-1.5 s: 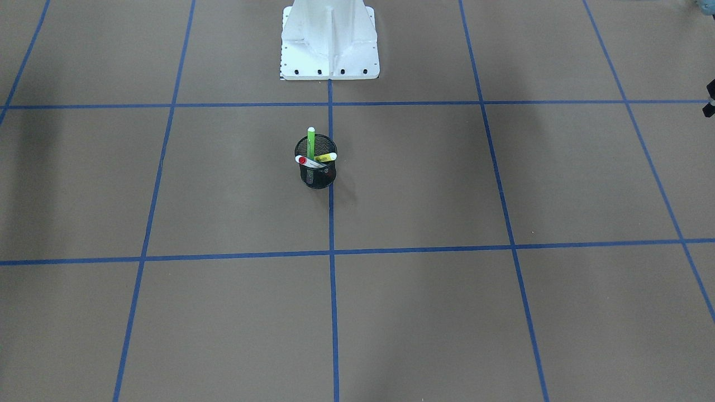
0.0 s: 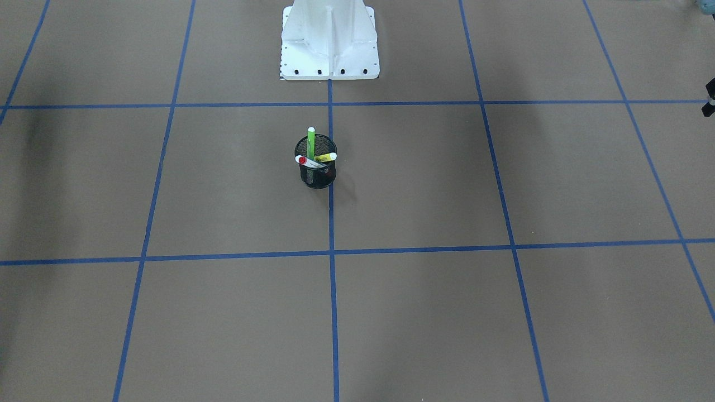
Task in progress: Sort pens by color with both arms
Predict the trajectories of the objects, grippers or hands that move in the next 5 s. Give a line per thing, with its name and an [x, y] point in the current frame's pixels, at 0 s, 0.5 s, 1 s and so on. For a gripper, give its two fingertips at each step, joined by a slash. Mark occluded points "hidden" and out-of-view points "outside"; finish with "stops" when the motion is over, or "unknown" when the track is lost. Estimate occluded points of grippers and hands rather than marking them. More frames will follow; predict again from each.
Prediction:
robot's right gripper: outside outside [74, 137]/[37, 166] [160, 125]/[128, 158] [256, 113]/[227, 144] [302, 123]/[278, 150] [311, 138]/[289, 163] [308, 147]/[289, 168] [305, 150]/[290, 167] [302, 155]/[296, 162] [300, 155]/[299, 156]

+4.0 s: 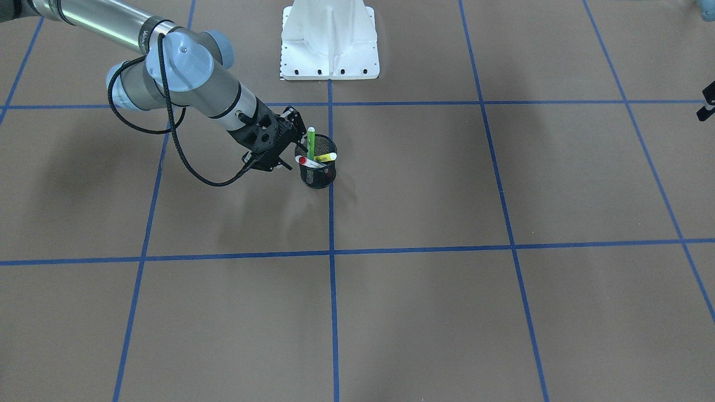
blue pen: [312, 169] [312, 169] [312, 169] [312, 169] [312, 169] [312, 169] [312, 169] [312, 166] [312, 163] [313, 159] [296, 150]
robot's right gripper: [305, 150]/[290, 167] [302, 155]/[296, 162] [300, 155]/[299, 156] [296, 149]/[296, 149] [299, 151]/[292, 159] [306, 145]/[281, 173] [308, 145]/[284, 173] [311, 149]/[293, 170] [306, 156]/[301, 162] [304, 149]/[298, 155] [285, 133]/[280, 140]

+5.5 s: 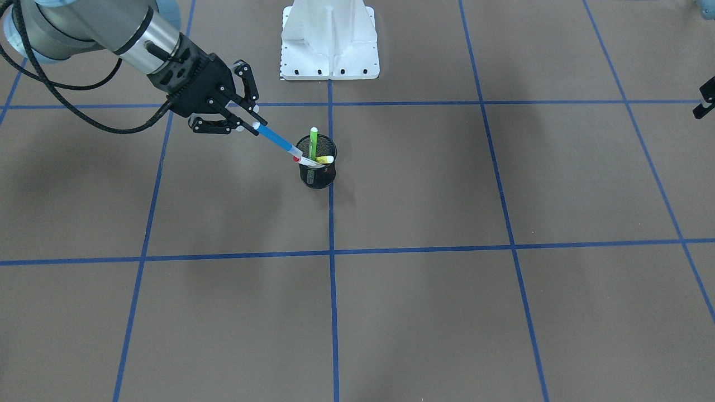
blue pen: [278, 141] [271, 179] [265, 218] [254, 246] [241, 265] [235, 274] [247, 276] [276, 276] [296, 276] stops
robot's left gripper: outside/[697, 116] outside/[697, 117] outside/[698, 118] outside/[698, 118] outside/[699, 118] outside/[699, 119] outside/[700, 119] outside/[700, 120] [704, 141]/[661, 139] [603, 154]/[560, 158] [477, 133]/[434, 144]
robot's right gripper: [264, 125]/[258, 133] [240, 166]/[231, 173] [252, 209]/[243, 212] [251, 226]/[241, 227] [240, 245]/[232, 245] [236, 253]/[228, 252] [241, 253]/[228, 252] [247, 247]/[231, 246] [236, 224]/[194, 224] [160, 221]/[118, 220] [80, 216]/[36, 218]

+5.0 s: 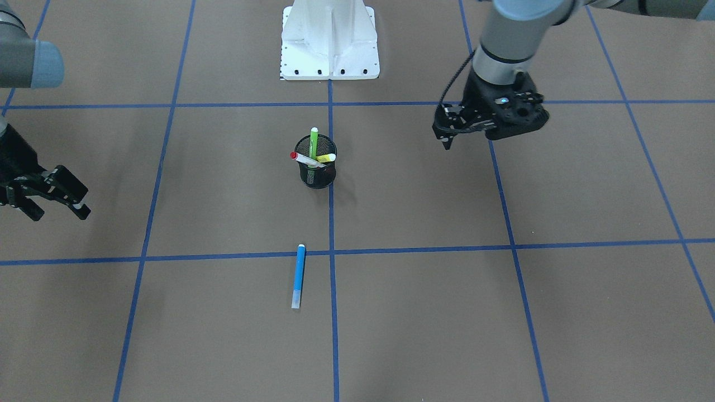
red and white pen: [311, 162] [311, 162] [311, 162] [311, 162] [311, 162] [313, 162] [311, 156] [317, 163] [325, 172] [332, 209] [339, 280]
robot's left gripper: [486, 135]/[443, 145] [381, 136]/[339, 154] [329, 147]/[291, 164] [319, 150]/[285, 163] [311, 149]/[289, 159] [304, 152]/[297, 155] [303, 145]/[296, 148] [305, 126]/[297, 129] [328, 127]/[318, 129] [333, 185]/[323, 185] [343, 256]/[334, 256]
robot's right gripper: [85, 217]/[41, 218] [47, 211]/[4, 214] [40, 209]/outside [39, 211]/outside [38, 212]/outside [37, 213]/outside [35, 214]/outside stops

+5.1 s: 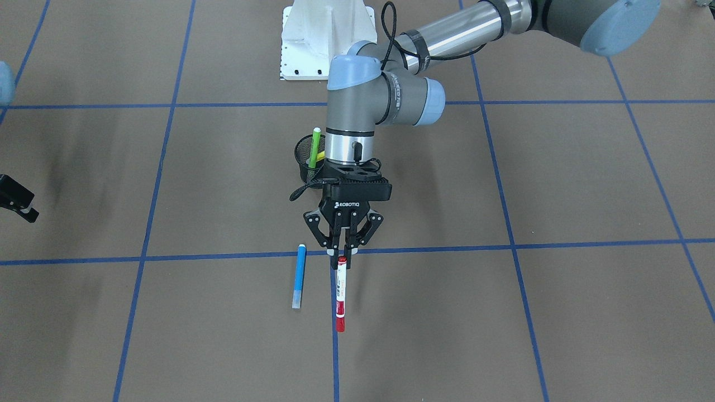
red and white pen: [341, 294] [337, 297] [334, 299] [329, 293] [325, 290] stops
robot's left gripper: [344, 266]/[335, 266] [342, 277]/[333, 278] [338, 274]/[328, 275] [344, 267]/[315, 268] [358, 251]/[310, 250] [443, 225]/[395, 221] [541, 208]/[495, 202] [594, 208]/[547, 200] [600, 209]/[553, 202] stops
robot's right gripper: [34, 219]/outside [33, 220]/outside [33, 220]/outside [33, 220]/outside [45, 227]/[0, 229] [119, 232]/[81, 228] [231, 186]/[192, 178] [306, 140]/[266, 134] [324, 134]/[290, 133] [326, 133]/[298, 134] [320, 137]/[305, 138]

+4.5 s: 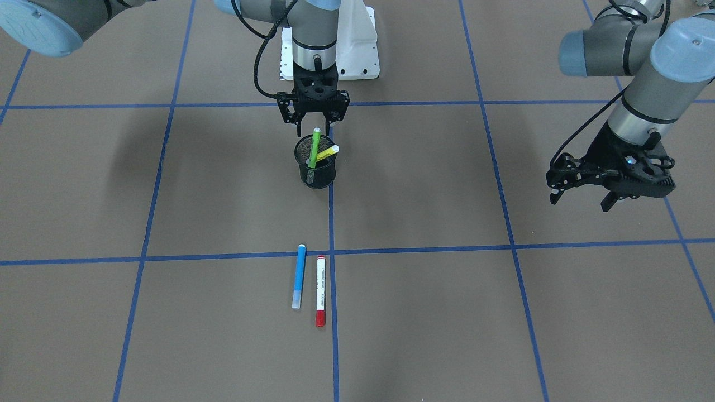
green pen: [313, 154] [313, 154] [313, 155] [312, 156] [309, 156] [320, 189] [340, 243] [358, 292] stops
yellow pen: [322, 156] [322, 156] [319, 159] [316, 164] [314, 169] stops
robot's right gripper: [326, 133]/[299, 134] [320, 137]/[305, 139] [319, 137]/[309, 138] [315, 133]/[307, 134] [312, 124]/[303, 124] [333, 163]/[324, 164] [370, 242]/[361, 242] [363, 268]/[354, 268] [364, 274]/[355, 275] [362, 276]/[353, 276] [360, 274]/[346, 275]

